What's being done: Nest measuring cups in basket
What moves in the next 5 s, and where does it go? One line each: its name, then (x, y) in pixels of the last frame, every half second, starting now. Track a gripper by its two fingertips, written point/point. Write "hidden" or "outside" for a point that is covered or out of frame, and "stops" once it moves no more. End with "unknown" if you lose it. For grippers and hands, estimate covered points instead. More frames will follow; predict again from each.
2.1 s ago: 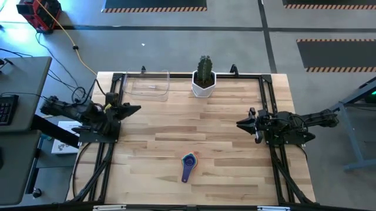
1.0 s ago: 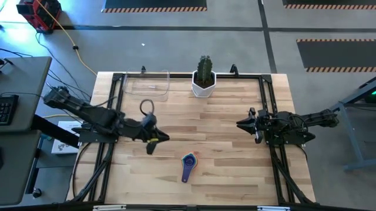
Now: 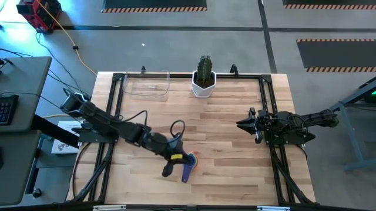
nested colorful measuring cups: (189, 165) (189, 165) (189, 165) (189, 165) (189, 165) (189, 165) (189, 165) (187, 164) (186, 161) (186, 155) (188, 152)
robot's left gripper: (192, 161)/(192, 162) (195, 153)/(194, 155) (200, 159)/(199, 160) (201, 157)/(201, 158) (199, 160)/(199, 161) (197, 166)/(196, 168) (195, 169)/(194, 171) (192, 170)/(192, 171) (189, 170)/(189, 171) (190, 167)/(189, 168) (187, 158)/(186, 160)

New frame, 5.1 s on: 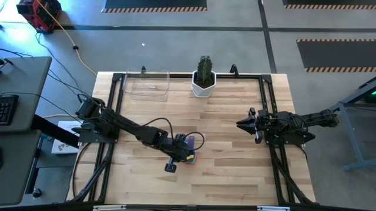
robot's left gripper: (186, 157)/(186, 159) (185, 153)/(185, 155) (192, 141)/(191, 143) (188, 125)/(188, 126) (166, 119)/(166, 120) (168, 128)/(168, 130) (170, 131)/(170, 132) (173, 133)/(173, 135) (173, 140)/(173, 141) (175, 141)/(175, 143) (177, 141)/(177, 143)
robot's right gripper: (237, 125)/(236, 123) (237, 125)/(236, 123) (237, 125)/(236, 123) (237, 125)/(236, 123) (237, 121)/(236, 119) (245, 107)/(244, 106) (229, 109)/(229, 107) (207, 120)/(208, 120) (196, 135)/(197, 135) (197, 146)/(199, 145) (199, 146)/(201, 146)

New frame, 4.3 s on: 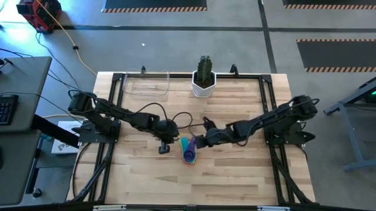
robot's left gripper: (174, 141)/(174, 142) (177, 141)/(177, 143) (177, 141)/(177, 143) (177, 141)/(177, 143) (179, 141)/(179, 143) (178, 141)/(178, 143) (175, 139)/(175, 140) (176, 134)/(176, 135) (176, 132)/(176, 134) (181, 128)/(181, 129) (180, 125)/(180, 127)
robot's right gripper: (194, 142)/(196, 142) (200, 145)/(202, 145) (195, 143)/(197, 144) (192, 141)/(193, 142) (190, 143)/(191, 143) (191, 144)/(193, 144) (193, 147)/(194, 147) (190, 148)/(192, 147) (190, 148)/(191, 148) (189, 137)/(190, 135) (208, 112)/(209, 110)

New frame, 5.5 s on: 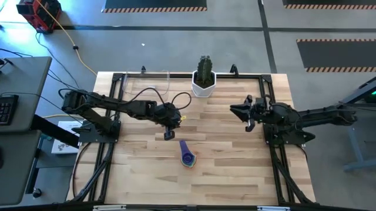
robot's left gripper: (180, 125)/(180, 126) (180, 123)/(180, 125) (183, 123)/(183, 124) (187, 126)/(187, 128) (186, 135)/(185, 136) (185, 141)/(183, 142) (185, 145)/(184, 146) (188, 143)/(182, 146) (188, 142)/(177, 148) stops
robot's right gripper: (230, 108)/(230, 106) (238, 108)/(238, 106) (234, 112)/(234, 111) (233, 115)/(233, 114) stops

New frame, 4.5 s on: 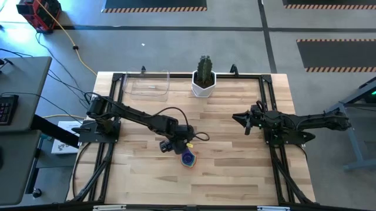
nested colorful measuring cups: (187, 155) (187, 155) (187, 155) (187, 155) (188, 152) (188, 150) (189, 147) (191, 143) (190, 141) (190, 141) (193, 135)
robot's left gripper: (189, 143)/(178, 148) (189, 142)/(179, 147) (188, 143)/(181, 147) (186, 144)/(182, 146) (185, 143)/(181, 146) (184, 141)/(181, 144) (182, 137)/(179, 141) (182, 135)/(179, 138) (180, 130)/(179, 133) (182, 130)/(181, 131) (184, 126)/(184, 127)

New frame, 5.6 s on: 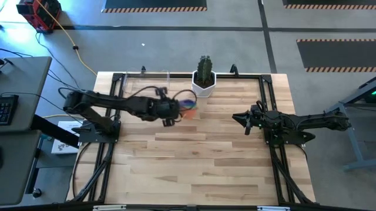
nested colorful measuring cups: (186, 109) (162, 86) (156, 82) (155, 81) (159, 82) (160, 84) (161, 85) stops
robot's left gripper: (174, 102)/(174, 103) (148, 85)/(149, 86) (139, 80)/(139, 81) (142, 76)/(142, 77) (147, 75)/(147, 76) (150, 77)/(150, 78) (151, 77)/(151, 78) (152, 74)/(152, 75) (153, 75)/(153, 76) (151, 76)/(152, 78) (153, 77)/(154, 80)

